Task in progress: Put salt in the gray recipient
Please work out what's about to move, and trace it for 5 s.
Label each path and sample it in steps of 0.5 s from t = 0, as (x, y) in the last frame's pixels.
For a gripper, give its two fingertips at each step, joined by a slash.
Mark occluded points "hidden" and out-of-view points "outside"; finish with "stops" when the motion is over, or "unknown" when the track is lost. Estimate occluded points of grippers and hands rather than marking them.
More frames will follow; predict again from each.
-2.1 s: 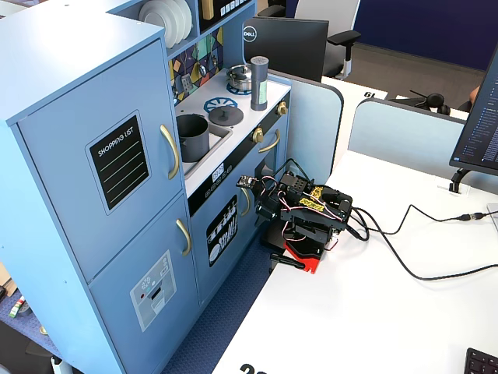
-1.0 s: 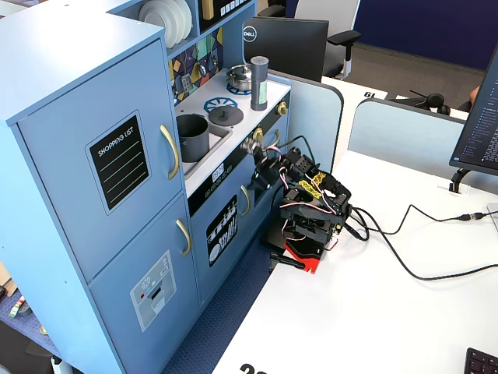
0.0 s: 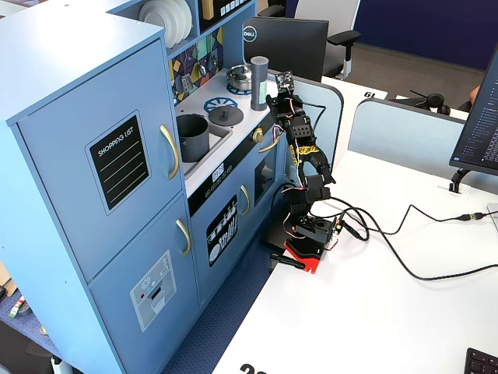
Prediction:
gray salt shaker: (259, 83) (259, 83) (259, 83) (259, 83) (255, 83) (241, 76) (225, 69) (196, 91) (188, 102) (187, 106) (187, 109)
black robot gripper: (266, 97)/(272, 98) (254, 92)/(270, 90) (244, 90)/(269, 86) (237, 86)/(263, 82) (241, 81)/(260, 79) (230, 71)/(247, 74) (213, 61)/(230, 67) (186, 76)/(192, 94) (178, 84)/(178, 105) (178, 88)/(176, 109) (180, 93)/(176, 112)

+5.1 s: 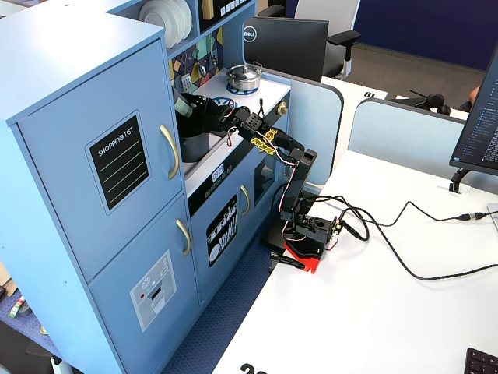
gray salt shaker: (187, 110) (184, 107) (187, 107) (195, 94) (245, 63) (256, 73) (255, 83) (259, 83) stops
black robot gripper: (181, 93)/(176, 112) (177, 89)/(173, 109) (180, 89)/(176, 109) (186, 76)/(187, 96) (234, 50)/(249, 64) (244, 68)/(262, 69) (243, 79)/(261, 79) (246, 79)/(264, 79) (245, 82)/(265, 80) (245, 103)/(262, 100) (254, 144)/(257, 146)

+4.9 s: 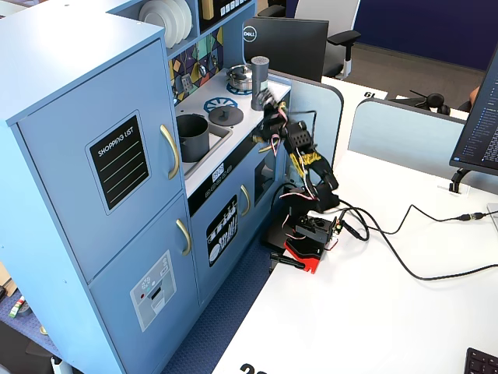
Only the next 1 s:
black robot gripper: (254, 137)/(257, 139) (254, 174)/(257, 175) (255, 211)/(257, 212)

